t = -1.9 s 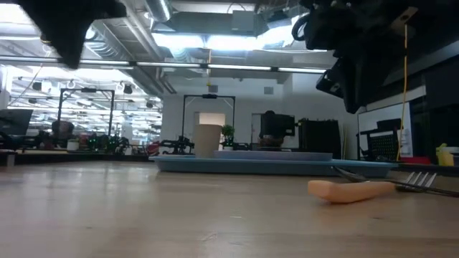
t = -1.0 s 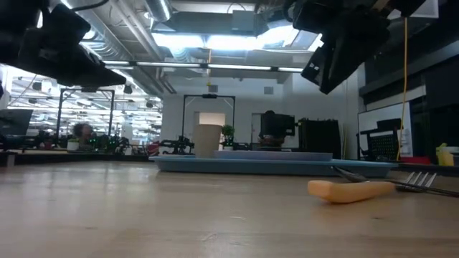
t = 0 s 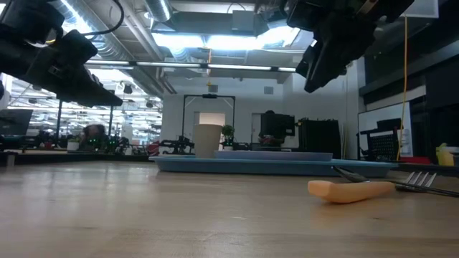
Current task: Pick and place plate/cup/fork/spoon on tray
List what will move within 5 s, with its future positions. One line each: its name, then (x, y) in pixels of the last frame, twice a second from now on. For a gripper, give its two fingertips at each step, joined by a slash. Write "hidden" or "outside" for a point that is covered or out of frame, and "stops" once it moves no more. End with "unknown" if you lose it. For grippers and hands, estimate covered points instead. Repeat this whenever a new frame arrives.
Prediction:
metal spoon: (397, 183) (397, 183) (397, 183) (397, 183) (397, 183) (397, 183) (397, 183) (395, 183) (393, 182) (371, 149) (350, 116)
robot's left gripper: (120, 101)/(120, 101) (123, 67)/(123, 67) (124, 61)/(123, 60) stops
robot's right gripper: (309, 83)/(303, 91) (302, 76)/(296, 85) (291, 73)/(286, 80) (276, 62)/(274, 71) (278, 113)/(281, 119) (329, 142)/(336, 146) (361, 164)/(368, 166) (376, 189)/(382, 189) (372, 187)/(374, 187) (357, 138)/(357, 138) (345, 104)/(345, 104)

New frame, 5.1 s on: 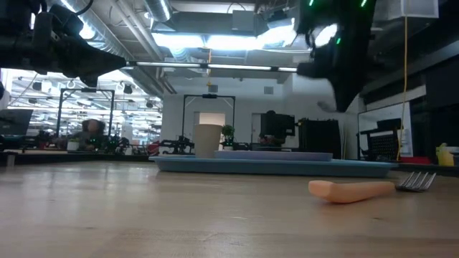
metal spoon: (346, 109) (345, 137) (344, 159) (344, 160) (344, 161) hidden hidden hidden hidden hidden hidden
lavender plate: (273, 156) (273, 156) (273, 156) (273, 156) (273, 156) (273, 156) (268, 156) (263, 156) (258, 156) stops
robot's right gripper: (340, 113)/(340, 113) (331, 148)/(331, 148) (336, 164)/(337, 164) (337, 163)/(339, 163) (334, 163)/(340, 163) (321, 165)/(327, 166) (307, 163)/(312, 164) (310, 142)/(315, 143) (292, 109)/(295, 113) (310, 163)/(311, 167) (405, 177)/(404, 180)

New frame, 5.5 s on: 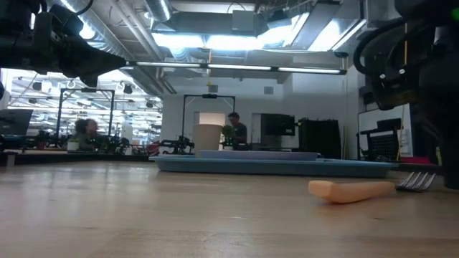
orange-handled fork: (368, 189) (348, 188) (346, 188) (353, 189) (386, 190) (409, 187) (410, 186) (410, 186) (410, 186) (411, 186) (406, 169)
robot's right gripper: (450, 194)/(450, 194) (366, 176)/(369, 176) (302, 127)/(306, 129) (297, 166)/(298, 170) (337, 199)/(336, 199) (408, 181)/(406, 180) (388, 163)/(393, 164) (387, 178)/(394, 179) (391, 183)/(401, 184) (396, 205)/(411, 203) (399, 203)/(403, 202)

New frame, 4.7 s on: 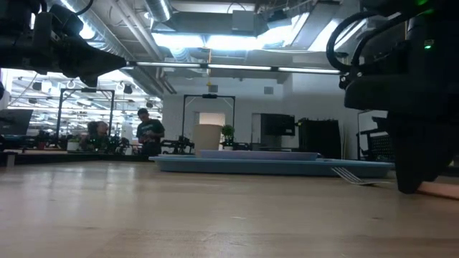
orange-handled fork: (412, 186) (401, 151) (363, 113) (334, 130) (329, 150) hidden hidden hidden hidden hidden hidden
robot's right gripper: (395, 204)/(407, 202) (393, 183)/(397, 183) (342, 101)/(346, 102) (317, 132)/(321, 132) (317, 155)/(320, 155) (320, 166)/(323, 166) (320, 170)/(324, 170) (324, 170)/(327, 170) (322, 171)/(331, 170) (309, 138)/(318, 138) (272, 87)/(281, 90)

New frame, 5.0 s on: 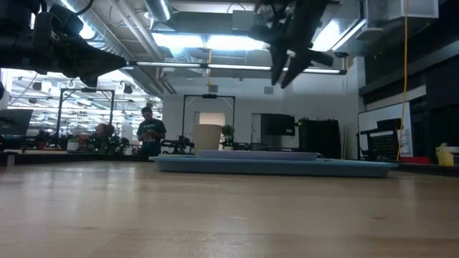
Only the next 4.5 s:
robot's right gripper: (272, 87)/(281, 90) (265, 77)/(274, 83) (292, 69)/(298, 76) (356, 61)/(355, 71) (369, 54)/(363, 66) (367, 60)/(361, 72) (370, 53)/(363, 65) (370, 58)/(364, 70) (370, 58)/(364, 70) unknown

